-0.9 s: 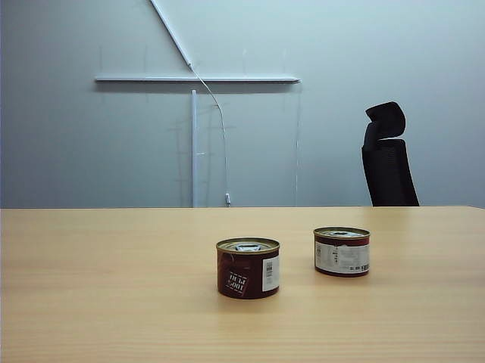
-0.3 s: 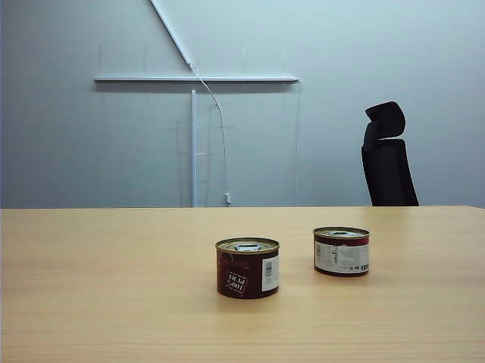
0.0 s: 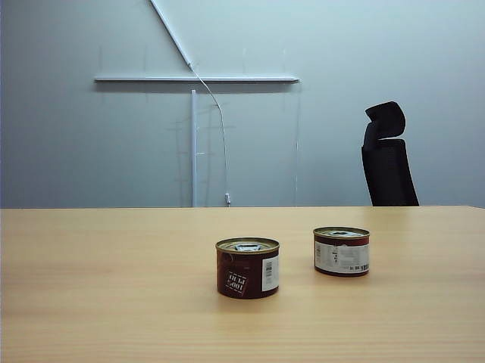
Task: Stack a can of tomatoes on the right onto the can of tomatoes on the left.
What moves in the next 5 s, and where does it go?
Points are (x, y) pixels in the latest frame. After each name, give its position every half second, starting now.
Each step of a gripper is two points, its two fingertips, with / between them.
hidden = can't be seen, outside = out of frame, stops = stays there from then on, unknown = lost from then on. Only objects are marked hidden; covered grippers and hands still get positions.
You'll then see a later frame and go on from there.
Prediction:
dark red tomato can with wide white label: (342, 252) (342, 252) (342, 252) (342, 252) (342, 252) (342, 252) (340, 251) (262, 213) (245, 217) (245, 222) (247, 224)
robot's left gripper: outside (41, 196)/(41, 196) (43, 208)/(43, 208) stops
robot's right gripper: outside outside (459, 110)/(476, 120) (361, 207)/(410, 207) (333, 241)/(381, 235) (315, 244)/(362, 238) (320, 244)/(348, 241) (246, 181)/(273, 192) (221, 209)/(254, 213) (219, 211)/(262, 215) (219, 87)/(272, 111)

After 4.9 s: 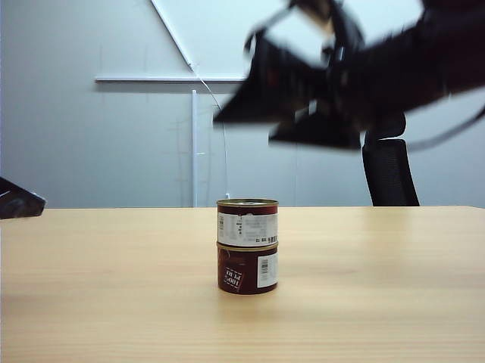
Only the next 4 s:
robot's left gripper: (43, 208)/(43, 208) outside outside stops
robot's right gripper: (216, 118)/(270, 136) outside outside outside outside outside outside outside outside

